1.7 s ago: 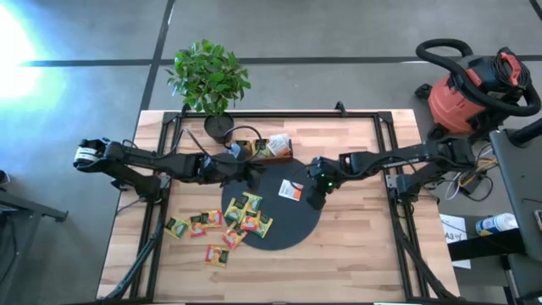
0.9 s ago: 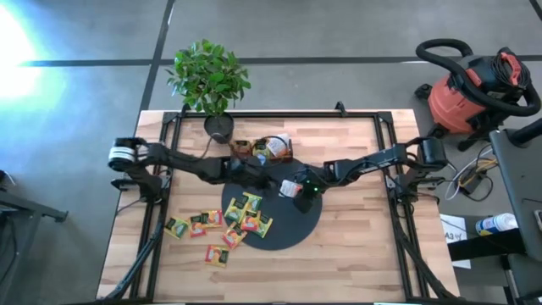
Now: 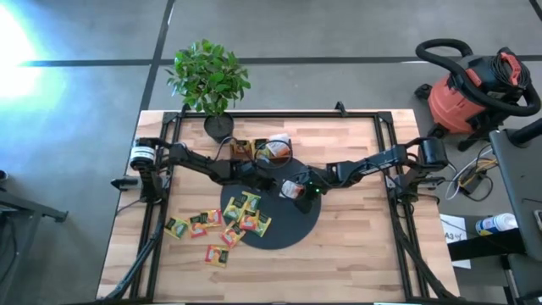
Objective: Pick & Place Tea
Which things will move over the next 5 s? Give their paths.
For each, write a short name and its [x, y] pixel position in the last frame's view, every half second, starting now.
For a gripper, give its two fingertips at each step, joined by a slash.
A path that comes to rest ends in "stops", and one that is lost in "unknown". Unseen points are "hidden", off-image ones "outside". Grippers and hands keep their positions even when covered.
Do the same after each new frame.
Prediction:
white and orange tea packet: [292, 190] [292, 190] [290, 187] [286, 180] [282, 174] [282, 175] [284, 175] [283, 175] [283, 175] [285, 178] [286, 182]
robot's left gripper: [278, 185]/[280, 186] [280, 185]/[282, 186] [286, 187]/[288, 188] [290, 186]/[290, 186] [275, 154]/[275, 154] [272, 159]/[272, 159] [267, 172]/[267, 172] [266, 168]/[266, 168] [269, 168]/[269, 168] [270, 171]/[270, 171] [271, 178]/[271, 178]
robot's right gripper: [297, 198]/[298, 195] [296, 198]/[297, 195] [296, 198]/[298, 196] [293, 192]/[295, 189] [309, 169]/[311, 165] [300, 182]/[303, 179] [288, 184]/[290, 182] [286, 177]/[288, 176] [281, 178]/[283, 176] [287, 181]/[288, 179] [288, 187]/[290, 185]

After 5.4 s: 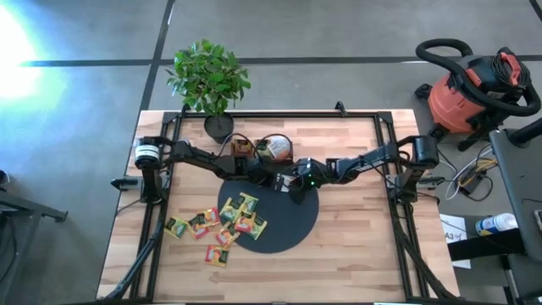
wooden tea box: [263, 152] [263, 153] [263, 153] [263, 154] [263, 154] [263, 154] [263, 154] [263, 154] [262, 158] [260, 166] [267, 161]
robot's left gripper: [276, 183]/[276, 183] [275, 183]/[279, 184] [276, 184]/[276, 184] [282, 176]/[282, 176] [274, 170]/[274, 170] [270, 172]/[273, 174] [271, 175]/[275, 177] [273, 176]/[276, 178] [272, 178]/[276, 181] [270, 185]/[274, 187] [276, 179]/[280, 181]
robot's right gripper: [289, 187]/[290, 185] [288, 189]/[289, 187] [286, 190]/[288, 188] [289, 179]/[291, 177] [308, 178]/[310, 175] [289, 187]/[292, 184] [287, 191]/[290, 188] stops

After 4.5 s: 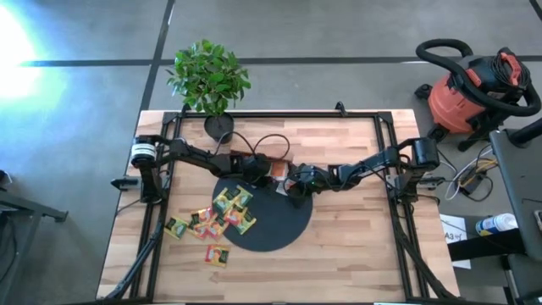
wooden tea box: [260, 166] [267, 161] [275, 153] [282, 145] [282, 145] [282, 145] [282, 145] [280, 146] stops
robot's left gripper: [270, 185]/[274, 187] [276, 179]/[280, 181] [283, 161]/[287, 164] [282, 155]/[286, 157] [269, 137]/[274, 139] [252, 142]/[257, 143] [241, 146]/[246, 146] [233, 149]/[237, 150] stops
robot's right gripper: [287, 191]/[290, 188] [287, 191]/[290, 189] [287, 195]/[289, 193] [287, 196]/[289, 193] [293, 179]/[296, 176] [301, 132]/[307, 130] [284, 120]/[288, 119] [270, 119]/[272, 119] [260, 130]/[262, 129] [268, 122]/[270, 120] [296, 139]/[297, 137]

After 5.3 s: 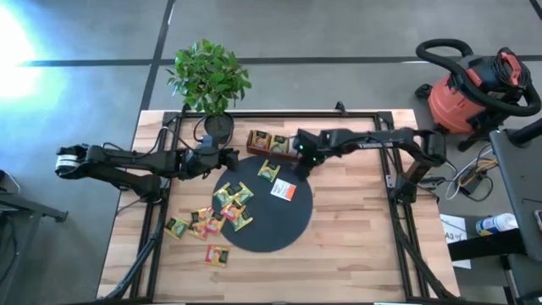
robot's left gripper: [234, 150]/[238, 151] [234, 151]/[239, 152] [247, 163]/[251, 166] [261, 184]/[263, 188] [261, 178]/[265, 181] [259, 181]/[263, 184] [261, 177]/[265, 180] stops
robot's right gripper: [302, 162]/[304, 161] [304, 160]/[306, 159] [299, 156]/[301, 155] [283, 176]/[288, 173] [277, 175]/[282, 172] [274, 166]/[280, 164] [277, 165]/[282, 164] [273, 166]/[278, 164] [272, 168]/[275, 166] [270, 167]/[272, 165] [266, 171]/[267, 170]

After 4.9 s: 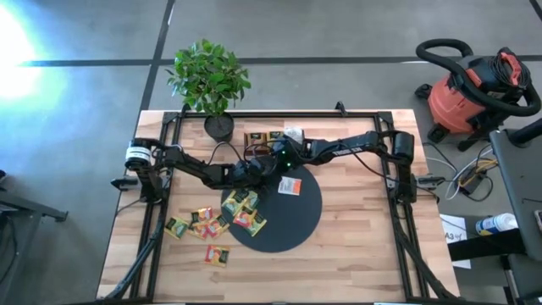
green and yellow tea packet: [269, 166] [270, 164] [271, 156] [272, 146] [273, 140] stops
robot's left gripper: [264, 178]/[268, 182] [264, 177]/[268, 181] [263, 177]/[266, 181] [261, 176]/[265, 180] [260, 179]/[263, 183] [259, 179]/[263, 182] [258, 179]/[262, 182] [258, 178]/[262, 181] [260, 184]/[264, 188] [283, 197]/[286, 201] [287, 196]/[290, 200]
robot's right gripper: [266, 171]/[267, 170] [268, 174]/[268, 174] [275, 161]/[275, 161] [280, 139]/[280, 139] [277, 140]/[277, 140] [276, 144]/[276, 144] [280, 141]/[281, 141] [279, 146]/[282, 142] [297, 171]/[299, 166] [297, 182]/[300, 178] [293, 183]/[296, 180]

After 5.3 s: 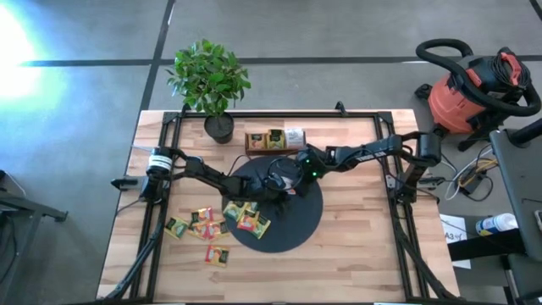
white and orange tea packet: [286, 185] [286, 183] [288, 177] [290, 171] [292, 164] [310, 150] [314, 140] [307, 137] [293, 141] [290, 155] [290, 172]
robot's left gripper: [286, 193]/[289, 197] [286, 192]/[289, 196] [286, 192]/[289, 197] [285, 192]/[288, 197] [281, 198]/[284, 202] [294, 173]/[297, 176] [295, 158]/[298, 159] [293, 140]/[296, 140] [293, 139]/[296, 140] [295, 142]/[295, 142] [296, 175]/[296, 175]
robot's right gripper: [291, 186]/[293, 184] [291, 178]/[293, 175] [287, 186]/[289, 181] [286, 177]/[286, 177] [298, 164]/[298, 164] [316, 154]/[316, 154] [320, 144]/[320, 144] [313, 142]/[313, 142] [296, 145]/[296, 145] [296, 149]/[297, 149] [302, 165]/[306, 159]

